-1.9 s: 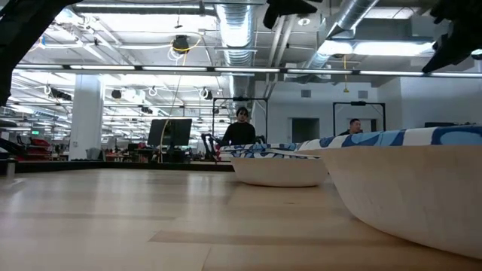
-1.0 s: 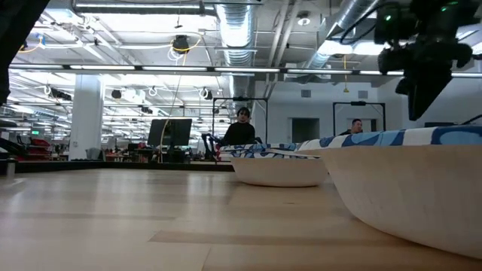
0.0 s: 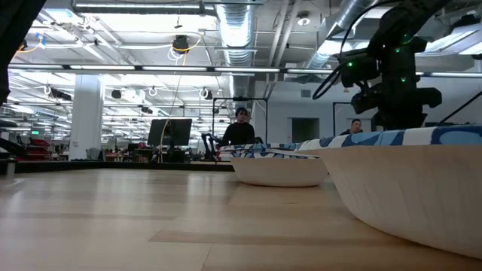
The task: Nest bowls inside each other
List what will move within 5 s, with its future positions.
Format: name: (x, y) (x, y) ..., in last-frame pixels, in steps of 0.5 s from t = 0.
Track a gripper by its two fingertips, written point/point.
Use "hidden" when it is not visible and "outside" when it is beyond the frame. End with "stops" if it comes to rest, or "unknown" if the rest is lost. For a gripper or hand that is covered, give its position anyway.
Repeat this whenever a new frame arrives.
blue-patterned paper bowl: (279, 164) (279, 164) (279, 164) (279, 164) (279, 164) (279, 164) (279, 164) (278, 164) (261, 163) (256, 163) (256, 163)
blue-patterned paper bowl: hidden hidden hidden hidden hidden hidden hidden (344, 105) (298, 129) (261, 102) (261, 122)
robot's right gripper: (404, 156)/(399, 157) (408, 156)/(402, 157) (404, 157)/(396, 156) (405, 157)/(393, 157) (406, 166)/(396, 166) (415, 182)/(408, 182) (383, 162)/(382, 162) (328, 107)/(328, 107) (292, 130)/(292, 130) (260, 102)/(260, 102) (254, 115)/(254, 116)

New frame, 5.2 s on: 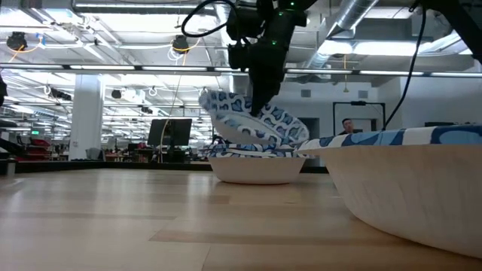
blue-patterned paper bowl: (255, 121) (258, 152) (258, 154) (258, 156) stops
blue-patterned paper bowl: (447, 188) (447, 188) (447, 188) (447, 188) (447, 188) (447, 188) (447, 188) (443, 187) (421, 173) (328, 109) (269, 85)
robot's right gripper: (254, 115)/(254, 116) (251, 126)/(252, 129) (262, 125)/(262, 128) (285, 116)/(280, 122) (281, 44)/(275, 58) (396, 64)/(371, 82) (402, 124)/(381, 136) (405, 173)/(390, 176) (415, 150)/(414, 150) (324, 51)/(324, 52) (287, 82)/(288, 82)

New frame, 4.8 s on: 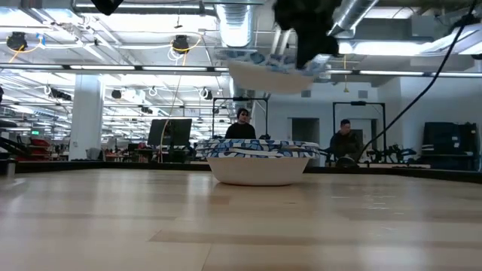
blue-patterned paper bowl: (272, 71) (265, 105) (262, 130) (260, 151) (259, 157) stops
robot's left gripper: outside outside (96, 12)/outside (87, 14)/outside (51, 30)/(43, 16) (3, 52)/outside outside outside outside outside outside
robot's right gripper: (300, 69)/(300, 69) (288, 104)/(288, 104) (278, 123)/(280, 125) (271, 120)/(275, 125) (258, 104)/(267, 118) (169, 7)/(176, 40) (170, 23)/(181, 51) (169, 22)/(180, 50) (167, 15)/(179, 45) stops

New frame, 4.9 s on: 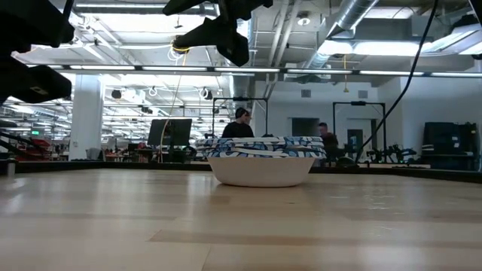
blue-patterned paper bowl: hidden hidden hidden hidden hidden hidden hidden hidden (213, 17) (244, 73) (261, 117)
robot's left gripper: outside outside outside outside outside outside outside (89, 76)/(89, 76) (217, 42)/(217, 42) (246, 84)/(246, 84) (243, 118)/(243, 118)
robot's right gripper: (168, 11)/(179, 43) (168, 11)/(179, 43) (169, 15)/(179, 46) (169, 15)/(179, 46) (169, 17)/(180, 47) (172, 21)/(183, 51) (186, 34)/(196, 61) outside/(256, 22) (317, 18)/(312, 41) (332, 12)/(322, 39) (345, 19)/(333, 45)

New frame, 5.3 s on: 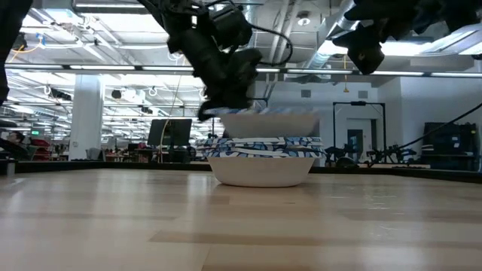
blue-patterned paper bowl: (267, 126) (261, 143) (261, 148) (260, 154) stops
robot's left gripper: (249, 129)/(249, 129) (244, 138)/(249, 133) (251, 115)/(257, 106) (251, 82)/(255, 74) (249, 51)/(253, 39) outside outside (190, 35)/(184, 21) (183, 49)/(177, 37) (169, 27)/(161, 10) outside
robot's right gripper: (345, 18)/(333, 44) (344, 13)/(332, 40) (344, 13)/(333, 41) (343, 12)/(333, 42) (339, 1)/(330, 32) outside outside/(377, 5) (393, 4)/(374, 31) (404, 16)/(380, 42) stops

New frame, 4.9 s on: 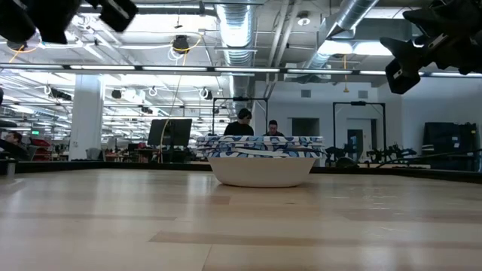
robot's left gripper: outside outside outside (89, 29)/(66, 16) (98, 48)/(78, 37) (96, 59)/(76, 48) (96, 61)/(76, 51) (119, 81)/(105, 76) (131, 84)/(120, 79) (126, 109)/(116, 105) (129, 97)/(121, 94)
robot's right gripper: (404, 16)/(380, 42) (403, 21)/(380, 46) (411, 15)/(385, 43) (423, 8)/(392, 37) (414, 25)/(386, 49) (409, 42)/(383, 63) (410, 56)/(385, 76) (406, 59)/(382, 78) (407, 61)/(382, 77) (407, 61)/(382, 77) (422, 38)/(392, 56)

